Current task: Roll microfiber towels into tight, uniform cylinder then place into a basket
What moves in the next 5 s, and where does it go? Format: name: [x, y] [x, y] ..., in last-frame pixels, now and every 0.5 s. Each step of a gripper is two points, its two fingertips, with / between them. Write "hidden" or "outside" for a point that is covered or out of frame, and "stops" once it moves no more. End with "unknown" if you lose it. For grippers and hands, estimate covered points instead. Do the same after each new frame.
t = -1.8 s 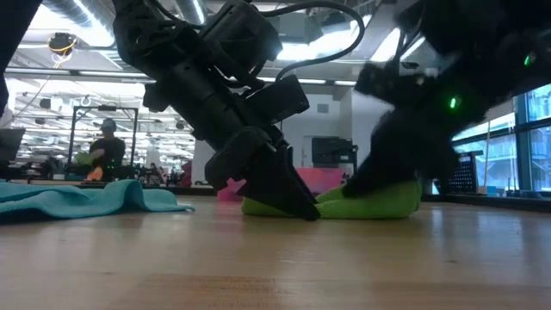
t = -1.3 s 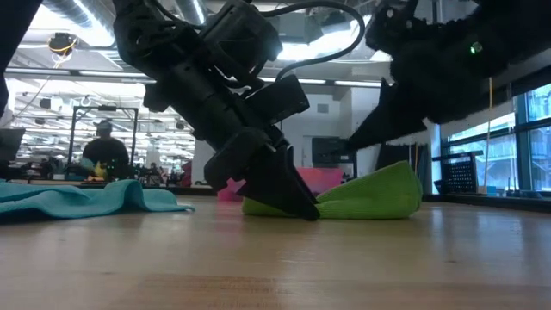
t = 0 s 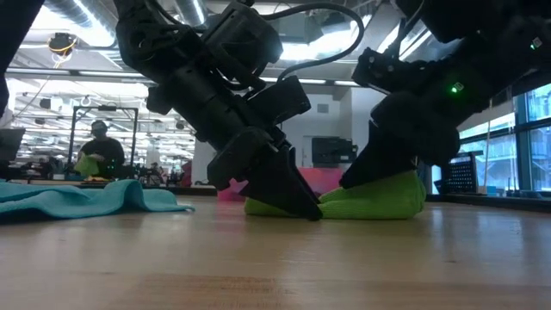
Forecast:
green microfiber towel: [341, 201] [341, 199] [340, 204] [336, 206] [341, 204] [346, 203] [351, 201] [354, 189] [351, 179] [341, 185] [337, 191]
robot's left gripper: [319, 213]/[318, 222] [320, 211]/[320, 220] [320, 211]/[320, 220] [319, 203]/[319, 217] [311, 202]/[310, 214] [310, 209]/[310, 209] [322, 214]/[322, 214] [332, 158]/[332, 158] [325, 154]/[325, 154] [318, 170]/[318, 170] [328, 170]/[328, 170]
robot's right gripper: [343, 184]/[346, 181] [338, 176]/[340, 173] [349, 196]/[353, 193] [347, 206]/[351, 204] [348, 208]/[352, 206] [346, 205]/[350, 203] [355, 159]/[357, 156] [373, 130]/[376, 127] stops

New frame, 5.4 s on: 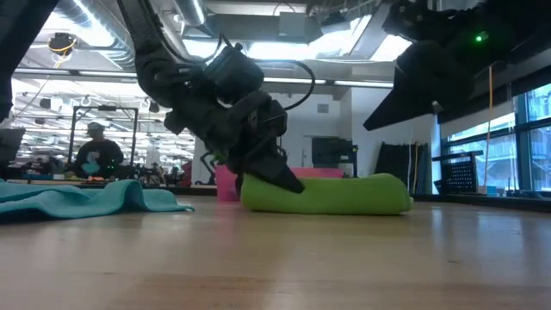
green microfiber towel: [326, 195] [324, 195] [322, 195] [317, 195] [312, 195] [312, 195] [312, 195] [312, 195] [315, 199] stops
robot's left gripper: [302, 191]/[302, 191] [303, 188]/[303, 188] [302, 188]/[302, 188] [306, 188]/[307, 184] [314, 154]/[316, 149] [313, 150]/[313, 155] [310, 152]/[310, 158] [320, 161]/[322, 169] [315, 177]/[315, 190] [304, 197]/[304, 217] [295, 202]/[294, 219]
robot's right gripper: [367, 128]/[370, 125] [354, 141]/[354, 140] [330, 180]/[332, 176] [325, 208]/[328, 205] [327, 214]/[330, 210] [328, 215]/[331, 212] stops

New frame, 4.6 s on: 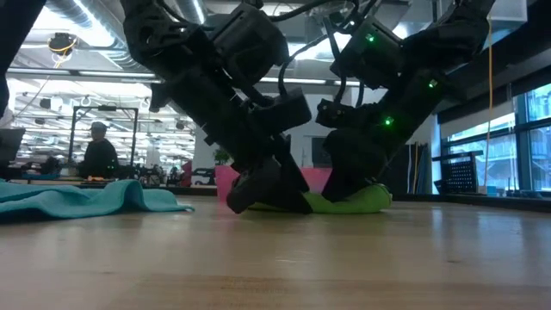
green microfiber towel: [318, 201] [319, 201] [323, 199] stops
robot's left gripper: [302, 196]/[303, 216] [294, 206]/[293, 220] [291, 219]/[291, 220] [302, 215]/[302, 215] [305, 212]/[305, 212] [306, 206]/[306, 206] [303, 207]/[303, 207] [303, 207]/[303, 207] [304, 209]/[305, 207] [307, 196]/[309, 197] [309, 192]/[312, 193]
robot's right gripper: [329, 218]/[332, 215] [328, 214]/[332, 212] [348, 157]/[351, 156] [354, 141]/[356, 139] [353, 140]/[355, 138] [354, 158]/[354, 157] [325, 182]/[324, 180] [319, 200]/[321, 198] [319, 205]/[322, 202] [322, 208]/[325, 206] [323, 209]/[326, 207]

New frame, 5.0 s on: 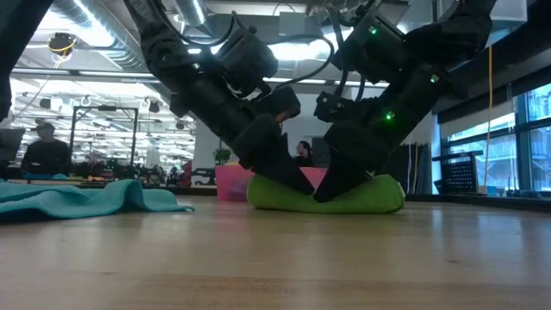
robot's left gripper: [309, 192]/[312, 193] [314, 152]/[319, 154] [317, 164]/[314, 180] [314, 194]/[308, 217] [312, 195]/[307, 219] [304, 190]/[299, 214] [297, 193]/[294, 215] [295, 203]/[292, 219] [296, 208]/[295, 213] [303, 173]/[300, 189] [306, 194]/[305, 217]

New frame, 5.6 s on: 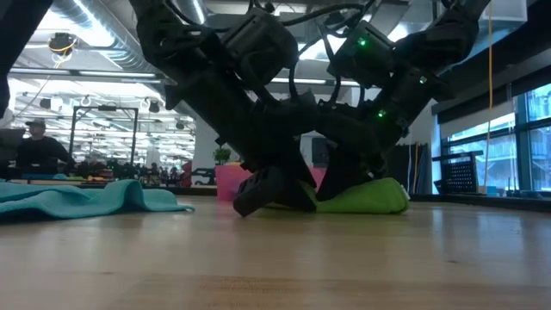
green microfiber towel: [331, 196] [333, 196] [334, 196] [342, 196] [347, 196] [347, 195] [347, 195] [347, 196] [315, 140] [292, 143] [280, 166]
robot's left gripper: [305, 202]/[302, 223] [303, 209]/[303, 224] [308, 193]/[309, 207] [303, 194]/[302, 212] [297, 208]/[297, 215] [298, 214]/[298, 214] [299, 214]/[299, 214] [302, 215]/[302, 215] [278, 148]/[278, 148] [251, 128]/[251, 128] [246, 170]/[246, 170]
robot's right gripper: [327, 214]/[332, 214] [328, 214]/[332, 215] [328, 214]/[332, 214] [328, 211]/[332, 212] [344, 184]/[348, 184] [362, 116]/[363, 116] [391, 178]/[379, 160] [388, 210]/[382, 195] [356, 147]/[355, 146] [314, 123]/[314, 123] [310, 171]/[310, 170]

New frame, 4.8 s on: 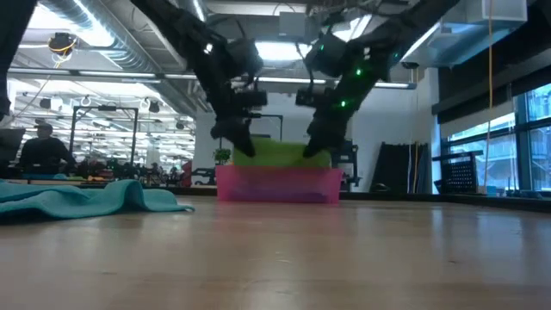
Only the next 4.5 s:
green microfiber towel: [281, 157] [277, 171] [273, 173] [270, 177] stops
robot's left gripper: [248, 155]/[248, 155] [243, 164]/[241, 168] [235, 139]/[232, 143] [213, 111]/[208, 109] [92, 155]/[78, 155] [90, 165]/[89, 166] [55, 188]/[53, 192] [60, 191]/[59, 195] [77, 190]/[77, 191] [80, 192]/[78, 193]
robot's right gripper: [310, 154]/[310, 153] [312, 169]/[314, 164] [321, 119]/[326, 113] [323, 59]/[323, 66] [321, 55]/[317, 64] [317, 56]/[313, 65] stops

